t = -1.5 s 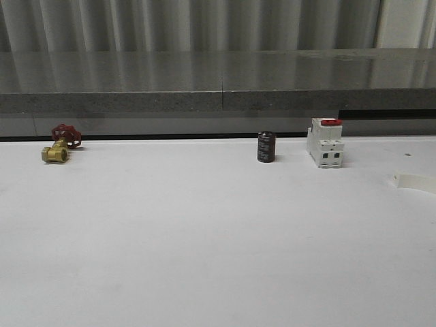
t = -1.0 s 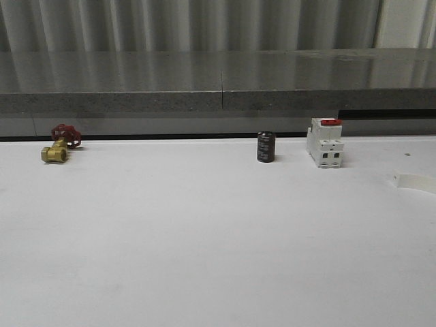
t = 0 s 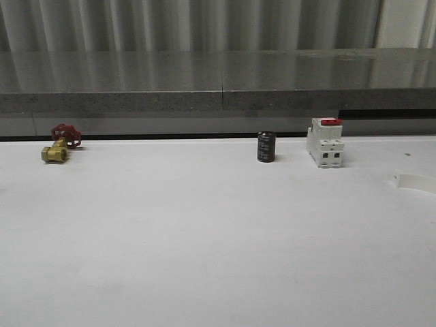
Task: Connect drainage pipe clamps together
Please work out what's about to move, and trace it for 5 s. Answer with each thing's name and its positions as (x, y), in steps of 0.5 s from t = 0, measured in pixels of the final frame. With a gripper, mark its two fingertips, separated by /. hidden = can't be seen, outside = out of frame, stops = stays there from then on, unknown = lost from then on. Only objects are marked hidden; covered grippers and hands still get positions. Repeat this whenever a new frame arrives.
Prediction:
robot's left gripper: outside outside outside outside outside (95, 178)/(106, 176) (125, 197)/(143, 194) (121, 132)/(136, 130) outside outside outside

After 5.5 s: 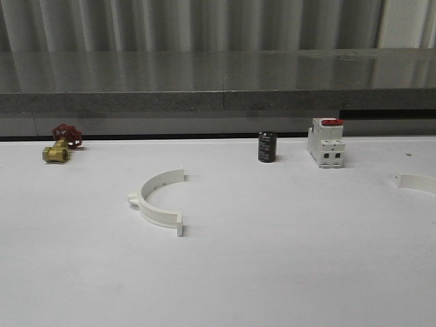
white half-ring pipe clamp: (422, 185) (422, 185) (422, 185) (424, 184) (412, 181) (342, 171) (277, 172) (228, 189) (216, 198) (213, 200) (212, 200)
robot's right gripper: outside outside outside outside outside (365, 174)/(384, 178) (282, 179)/(298, 181) (243, 188)/(258, 190) (229, 199)/(244, 200) (218, 196)/(249, 200) (248, 165)/(267, 162)

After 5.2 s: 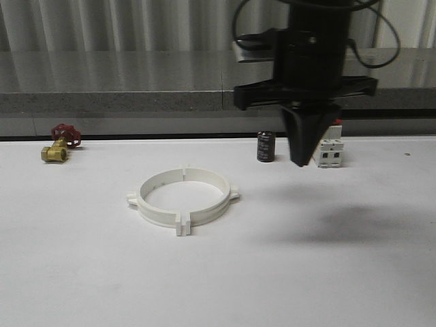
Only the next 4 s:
robot's right gripper: (296, 163)/(296, 163) outside outside outside outside outside stops

